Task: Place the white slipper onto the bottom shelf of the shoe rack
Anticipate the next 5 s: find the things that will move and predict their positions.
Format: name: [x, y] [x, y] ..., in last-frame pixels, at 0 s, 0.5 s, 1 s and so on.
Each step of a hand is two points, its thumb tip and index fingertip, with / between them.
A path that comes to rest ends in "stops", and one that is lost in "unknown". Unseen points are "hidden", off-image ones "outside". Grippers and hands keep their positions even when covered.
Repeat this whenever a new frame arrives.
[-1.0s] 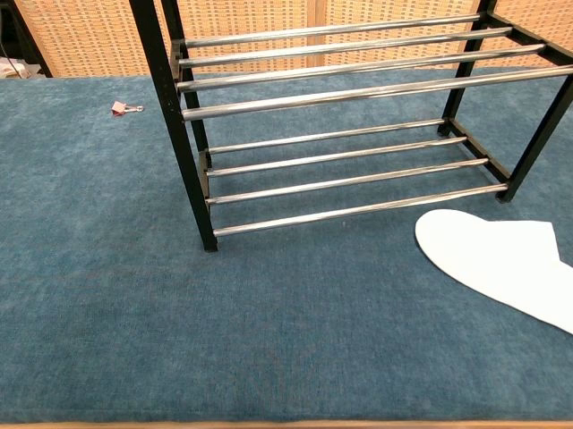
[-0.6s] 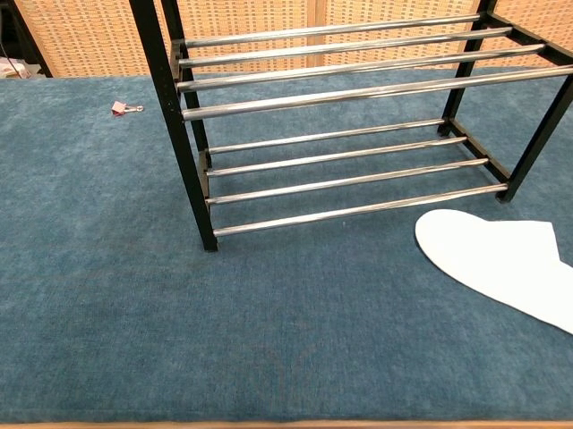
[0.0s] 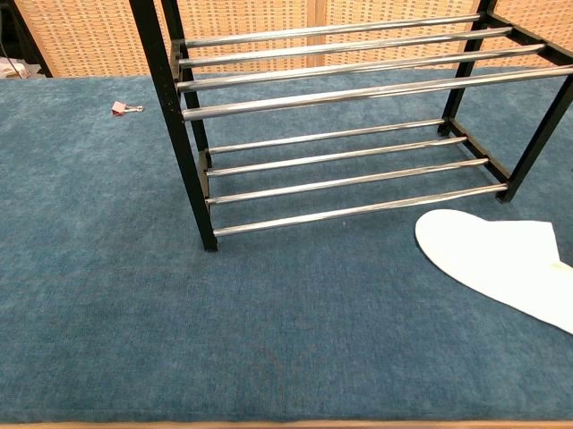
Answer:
white slipper: [516, 269] [516, 269] [516, 269] [509, 275] [503, 270] [477, 258] [448, 228] [434, 227] [420, 205] [402, 182] [396, 173]
five-fingered robot hand: outside [571, 264]/[529, 192] [551, 270]/[500, 214] [531, 257]/[492, 234] [527, 244]/[494, 223] [488, 218]/[459, 198] [457, 188]/[435, 167] [429, 186]/[411, 167] [412, 166]/[398, 150] [396, 144]/[386, 130] [390, 139]/[380, 115]

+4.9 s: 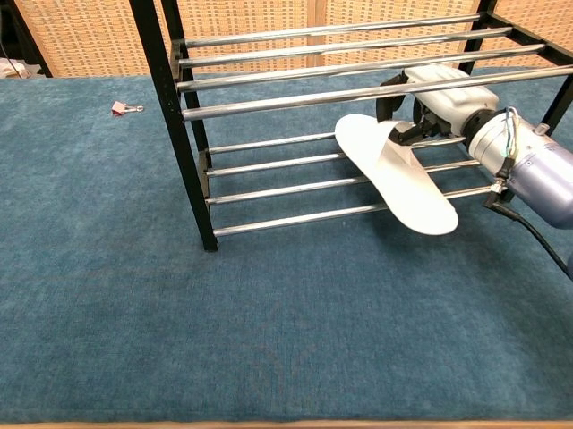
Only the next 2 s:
five-fingered robot hand: [389, 135]/[382, 122] [390, 156]/[372, 88] [396, 174]/[372, 107] [451, 207]/[412, 133] [533, 241]/[507, 163]

